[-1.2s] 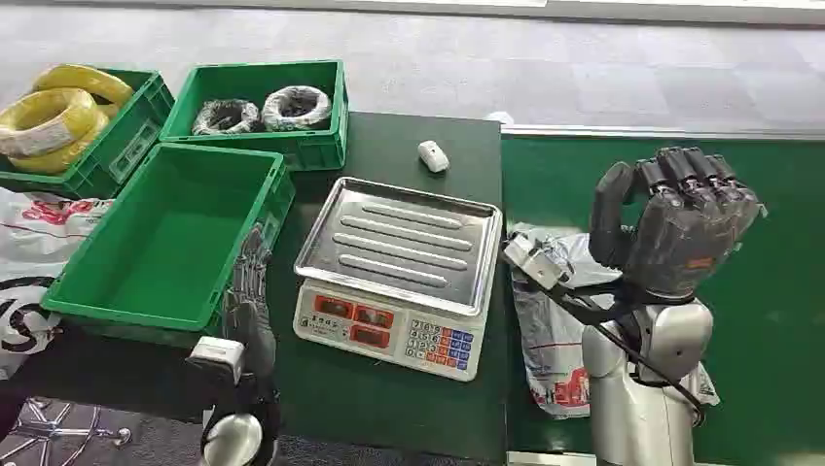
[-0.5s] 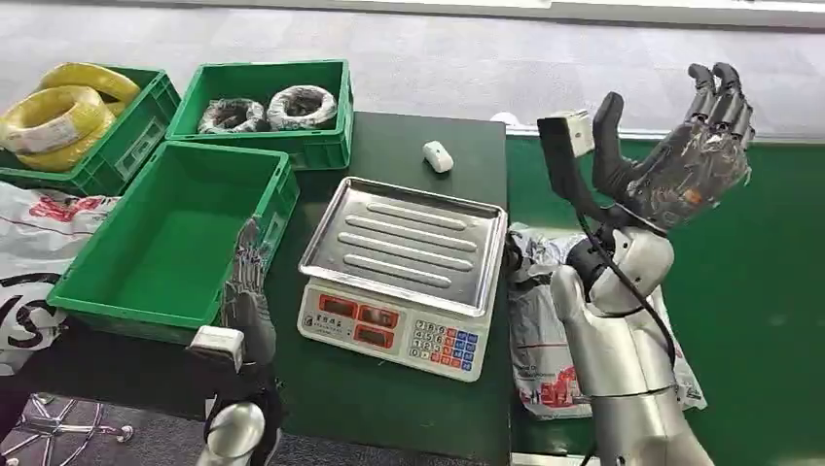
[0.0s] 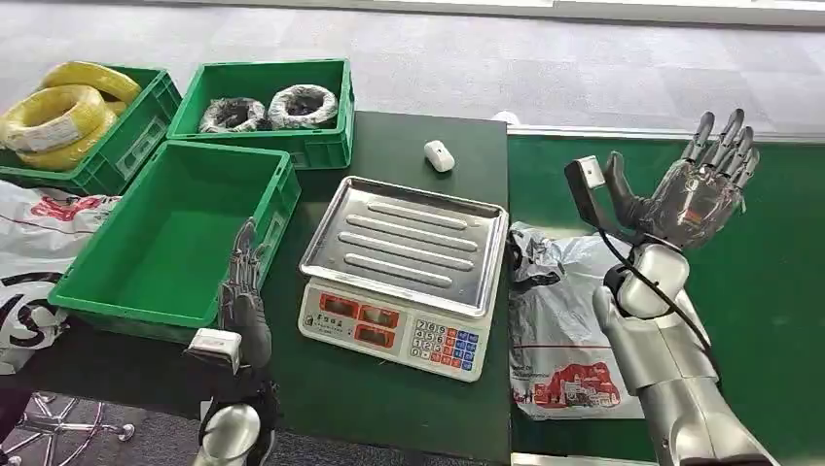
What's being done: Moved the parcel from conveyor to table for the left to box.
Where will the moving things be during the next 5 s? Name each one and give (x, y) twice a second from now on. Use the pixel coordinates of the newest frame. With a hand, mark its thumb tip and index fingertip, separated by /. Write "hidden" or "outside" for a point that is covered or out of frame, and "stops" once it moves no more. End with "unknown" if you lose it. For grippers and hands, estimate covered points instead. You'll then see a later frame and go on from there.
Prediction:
grey plastic parcel with red print: (597, 324) (593, 325) (592, 326) (592, 326) (590, 327) (584, 329) (579, 325) (581, 281) (591, 190) (531, 176) (453, 182)
left robot hand: (263, 247)/(250, 220) (259, 247)/(247, 220) (251, 247)/(241, 219) (245, 249)/(235, 220) (238, 254)/(228, 225) (234, 258)/(224, 230) (230, 261)/(220, 232) (228, 262)/(216, 234) (227, 262)/(214, 235) (243, 255)/(232, 228) (263, 246)/(254, 218)
right robot hand: (615, 154)/(709, 115) (618, 202)/(681, 162) (621, 241)/(651, 205) (601, 247)/(622, 215) (555, 266)/(555, 236) (523, 283)/(514, 253) (515, 278)/(511, 254) (524, 231)/(530, 210) (547, 130)/(565, 102) (489, 119)/(510, 91) (410, 132)/(431, 105)

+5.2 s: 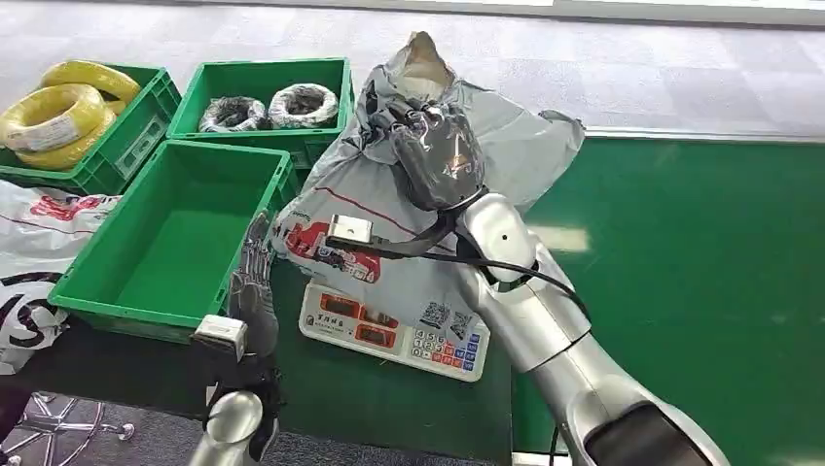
grey plastic parcel with red print: (421, 184) (413, 209) (404, 234) (402, 239) (402, 239) (402, 239) (405, 240) (406, 237) (390, 221) (321, 173) (214, 148)
plain white plastic parcel: hidden hidden hidden hidden hidden hidden (822, 290) (820, 299) (815, 313) (813, 321) (807, 328)
left robot hand: (271, 242)/(263, 214) (271, 240)/(262, 212) (271, 237)/(261, 210) (253, 227)/(248, 197) (293, 228)/(252, 167) (368, 216)/(335, 131) (428, 239)/(441, 176) (437, 273)/(462, 229) (423, 254)/(434, 233) (373, 166)/(359, 148) (236, 116)/(211, 96)
right robot hand: (379, 136)/(400, 111) (384, 153)/(389, 99) (390, 169)/(378, 87) (440, 145)/(466, 49) (489, 158)/(558, 70) (525, 196)/(632, 122) (531, 230)/(649, 165) (530, 235)/(648, 170) (528, 234)/(648, 168) (532, 241)/(652, 176) (544, 260)/(665, 202)

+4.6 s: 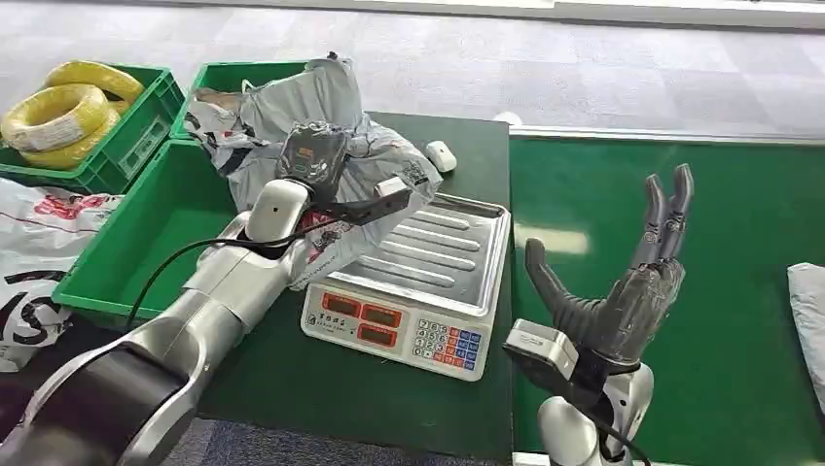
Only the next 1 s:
grey plastic parcel with red print: (307, 163) (191, 144) (165, 175)
left robot hand: (363, 148)/(344, 131) (204, 108)/(178, 88) (159, 144)/(120, 106)
right robot hand: (532, 242)/(652, 178) (547, 264)/(668, 209) (550, 268)/(674, 212)

